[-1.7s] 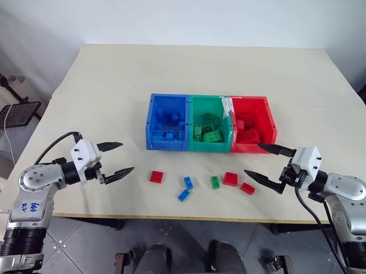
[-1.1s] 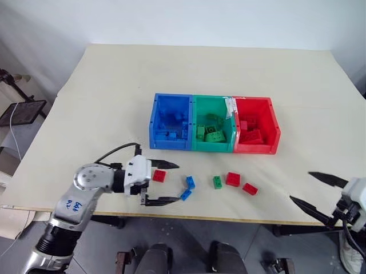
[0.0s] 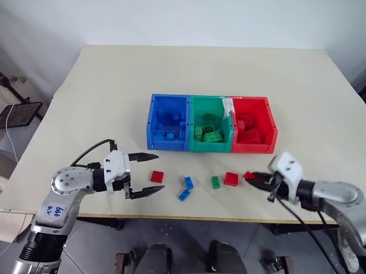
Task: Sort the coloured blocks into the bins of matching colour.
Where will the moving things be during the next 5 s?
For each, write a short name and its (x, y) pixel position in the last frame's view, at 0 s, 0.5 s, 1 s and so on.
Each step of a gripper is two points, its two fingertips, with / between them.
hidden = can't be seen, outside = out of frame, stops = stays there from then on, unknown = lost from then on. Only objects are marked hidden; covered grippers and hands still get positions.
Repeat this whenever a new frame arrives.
small red brick: (250, 176) (247, 155) (244, 133) (243, 125) (247, 126) hidden hidden hidden hidden hidden hidden
tall red square block: (231, 179) (230, 179) (228, 179) (228, 178) (230, 179) (236, 154) (244, 123) (246, 124) (246, 124) (247, 125) (244, 124)
green brick: (216, 182) (214, 182) (213, 182) (213, 182) (215, 183) (214, 183) (212, 183) (214, 183) (214, 182) (217, 180) (215, 117)
left gripper: (159, 157)/(165, 186) (165, 156)/(169, 185) (171, 154)/(174, 185) (168, 157)/(171, 188) (152, 166)/(156, 196) (148, 155)/(155, 184) (141, 143)/(152, 170) (148, 154)/(154, 183) (154, 166)/(157, 197) (141, 171)/(146, 200) (134, 156)/(145, 182)
right gripper: (251, 173)/(245, 179) (273, 171)/(264, 185) (294, 169)/(283, 190) (278, 169)/(269, 191) (225, 169)/(222, 186) (239, 140)/(231, 154) (257, 101)/(241, 116) (267, 145)/(258, 171) (239, 165)/(237, 190) (205, 172)/(206, 187) (204, 109)/(200, 120)

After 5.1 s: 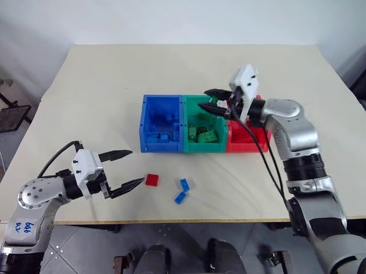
tall red square block: (243, 124) (244, 124) (246, 124) (248, 124) (250, 125) stops
green brick: (214, 101) (198, 115) (196, 118) (198, 118) (201, 118) stops
blue brick: (185, 185) (186, 184) (187, 184) (188, 184) (191, 183) (194, 182) (196, 183) (194, 183) (194, 183) (195, 183) (199, 172)
red square brick: (152, 180) (153, 179) (154, 179) (156, 178) (158, 177) stops
left gripper: (133, 152)/(145, 178) (132, 153)/(143, 180) (154, 161)/(156, 190) (184, 167)/(175, 197) (198, 165)/(183, 189) (197, 171)/(188, 183) (190, 175)/(186, 175) (191, 165)/(184, 184) (198, 170)/(197, 193) (199, 169)/(198, 191) (201, 163)/(201, 180)
right gripper: (204, 92)/(198, 104) (231, 130)/(225, 154) (247, 154)/(243, 184) (258, 173)/(256, 207) (259, 180)/(256, 214) (259, 181)/(255, 214) (257, 178)/(253, 211) (257, 177)/(252, 210) (256, 176)/(250, 208) (253, 176)/(249, 208) (253, 173)/(247, 205)

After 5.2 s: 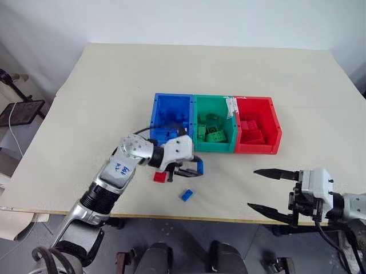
blue brick: (200, 167) (174, 110) (164, 120) (165, 120) (165, 120) (167, 120) (168, 120) stops
left gripper: (201, 160)/(202, 174) (171, 104)/(181, 114) (156, 103)/(170, 124) (118, 138)/(127, 162) (163, 167)/(160, 197) (186, 178)/(182, 207) (192, 181)/(187, 207) (192, 181)/(187, 207) (197, 174)/(192, 197) (192, 151)/(193, 182) (189, 185)/(189, 194)
right gripper: (253, 172)/(247, 203) (262, 140)/(245, 170) (260, 138)/(246, 167) (247, 147)/(238, 178) (248, 164)/(244, 195) (250, 177)/(247, 209) (249, 182)/(245, 215) (248, 178)/(243, 211) (248, 176)/(243, 209) (247, 175)/(241, 207) (247, 180)/(242, 212)

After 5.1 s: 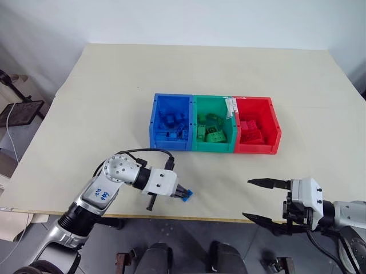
tall red square block: (252, 125) (252, 125) (252, 125) (251, 125) (250, 124) (248, 124) (247, 124) (243, 123) (248, 124) (255, 126) (250, 125)
green brick: (201, 118) (201, 118) (201, 118) (201, 118) (200, 118) (198, 118) (197, 118) (193, 118) (198, 118) (206, 118) hidden
blue brick: (170, 120) (170, 120) (170, 120) hidden hidden (166, 120) (165, 120) (162, 120) (165, 120) hidden (168, 120)
blue brick: (187, 195) (186, 195) (187, 195) (185, 158) (182, 112) (176, 126) (175, 126) (172, 126) (174, 126) hidden hidden
red square brick: hidden hidden hidden hidden (158, 178) (157, 178) (156, 178) (153, 178) (165, 166) (210, 138) hidden
left gripper: (189, 192)/(188, 196) (194, 184)/(186, 211) (195, 189)/(191, 204) (189, 152)/(191, 164) (183, 105)/(191, 115) (146, 115)/(161, 135) (113, 150)/(123, 173) (163, 168)/(164, 193) (172, 161)/(173, 172) (223, 127)/(228, 139) (244, 109)/(251, 124)
right gripper: (247, 182)/(242, 213) (248, 183)/(242, 215) (247, 182)/(241, 214) (252, 166)/(242, 196) (259, 149)/(242, 176) (250, 149)/(238, 177) (235, 159)/(232, 190) (243, 172)/(240, 202) (251, 171)/(243, 199) (288, 153)/(264, 173) (305, 154)/(275, 170)

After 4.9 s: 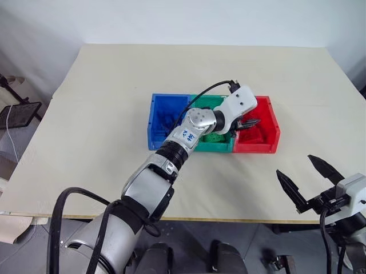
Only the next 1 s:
left gripper: (254, 107)/(261, 120) (206, 118)/(212, 138) (153, 132)/(161, 159)
right gripper: (308, 155)/(277, 170) (290, 153)/(266, 173) (272, 148)/(254, 174)

